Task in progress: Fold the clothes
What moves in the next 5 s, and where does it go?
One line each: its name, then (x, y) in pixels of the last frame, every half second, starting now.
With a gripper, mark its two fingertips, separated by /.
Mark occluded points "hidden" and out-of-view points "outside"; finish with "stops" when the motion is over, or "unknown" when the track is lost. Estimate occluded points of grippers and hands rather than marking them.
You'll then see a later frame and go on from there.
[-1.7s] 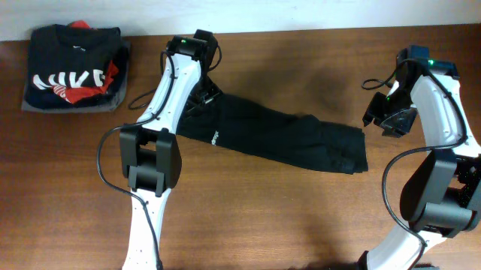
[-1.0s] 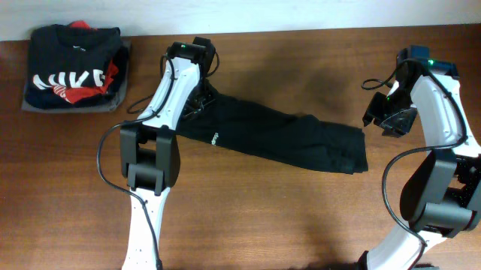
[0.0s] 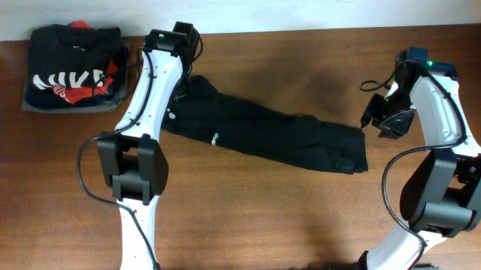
black garment: (261, 130) (261, 130) (261, 130) (261, 130) (260, 131) (260, 131) (267, 130) (279, 129) (280, 129) (275, 128) (273, 128)
robot's left gripper: (143, 107)/(174, 97) (187, 92)/(221, 91) (201, 85)/(234, 88) stops
robot's right gripper: (362, 126)/(378, 134) (347, 139)/(365, 146) (365, 143)/(388, 156) (350, 149)/(371, 159) (342, 146)/(358, 158) (341, 157)/(342, 158) (378, 155)/(378, 156) (401, 142)/(401, 143) (361, 134)/(362, 134) (345, 132)/(346, 132) (324, 129)/(336, 130)

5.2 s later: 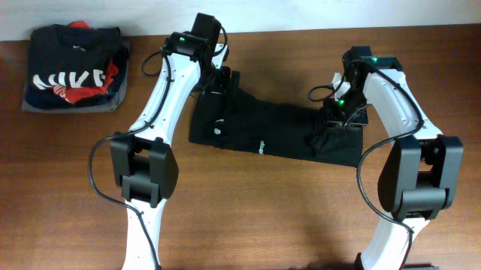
black garment: (273, 128) (273, 128) (273, 128) (273, 128) (273, 128) (273, 128) (273, 128) (272, 127) (279, 128) (311, 130) (305, 129)
robot's right gripper: (323, 129)/(336, 130) (330, 119)/(332, 119) (318, 131)/(318, 132) (300, 129)/(300, 129) (361, 109)/(389, 121) (358, 136)/(379, 147) (345, 141)/(363, 151) (339, 139)/(349, 145) (352, 145)/(353, 145) (391, 132)/(392, 132) (348, 126)/(350, 126)

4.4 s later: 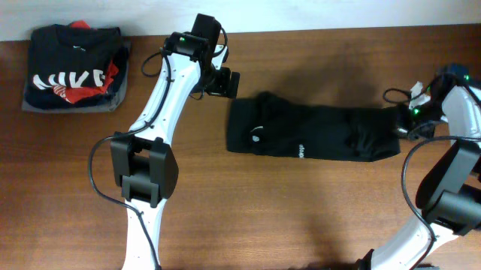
black garment: (312, 130) (306, 129) (301, 129) (295, 128) (295, 128) (294, 128) stops
robot's right gripper: (390, 134)/(391, 134) (355, 126)/(356, 126) (325, 127)/(334, 126) (320, 125)/(320, 125) (356, 107)/(357, 107) (330, 110)/(330, 110) (322, 113)/(322, 113) (331, 114)/(334, 115) (325, 143)/(327, 144) (328, 110)/(328, 110) (320, 112)/(320, 112)

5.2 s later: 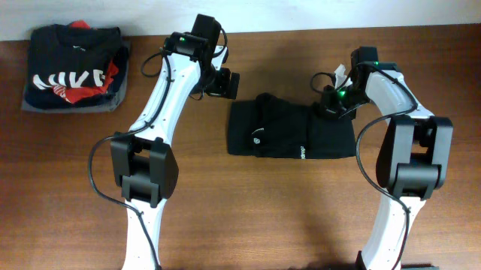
robot's right gripper: (317, 113)/(317, 113) (318, 109)/(318, 109) (328, 112)/(329, 112) (323, 133)/(323, 133) (327, 114)/(328, 114) (320, 107)/(321, 107) (315, 113)/(316, 114) (327, 96)/(327, 97) (320, 134)/(321, 135) (317, 140)/(318, 142) (331, 97)/(345, 106)

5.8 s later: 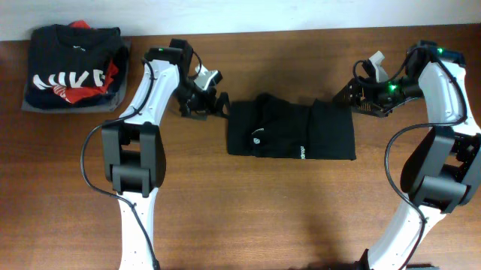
black garment: (292, 129) (292, 129) (292, 129) (293, 129) (297, 130) (301, 130) (297, 129) (243, 114) (228, 112) (221, 105) (223, 105)
robot's left gripper: (207, 118)/(232, 117) (219, 129)/(240, 125) (228, 127)/(246, 121) (249, 128)/(267, 123) (258, 129)/(276, 126) (264, 129)/(271, 128) (259, 129)/(260, 129) (205, 121)/(206, 120) (190, 112)/(191, 111) (188, 100)/(190, 100) (194, 97)/(195, 96)
robot's right gripper: (334, 100)/(352, 109) (334, 100)/(352, 109) (334, 100)/(352, 109) (332, 100)/(350, 109) (310, 99)/(331, 106) (311, 100)/(333, 107) (311, 100)/(334, 107) (312, 97)/(334, 104) (316, 91)/(338, 97) (291, 101)/(299, 103) (277, 108)/(280, 108)

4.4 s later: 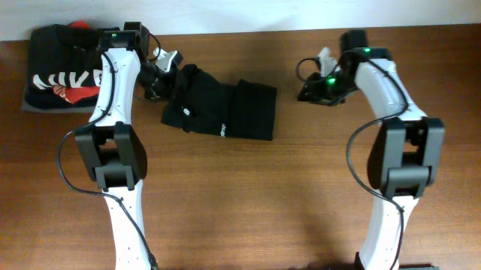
black garment: (221, 105) (223, 105) (226, 102) (232, 101) (236, 99) (240, 96) (242, 97) stops
robot's left gripper: (187, 100)/(188, 99) (195, 100)/(196, 100) (201, 89)/(202, 88) (216, 85)/(218, 85) (231, 84)/(236, 84) (243, 85)/(249, 87) (248, 86)/(255, 88) (243, 82)/(255, 85) (177, 67)/(203, 62) (172, 71)/(200, 66) (170, 71)/(199, 66)
robot's right gripper: (298, 98)/(308, 100) (277, 108)/(280, 108) (278, 108)/(279, 108) (274, 111)/(275, 111) (268, 111)/(268, 112) (268, 111)/(268, 111) (276, 108)/(276, 108) (293, 100)/(295, 101) (269, 72)/(283, 76) (252, 87)/(269, 87) (270, 83)/(286, 84)

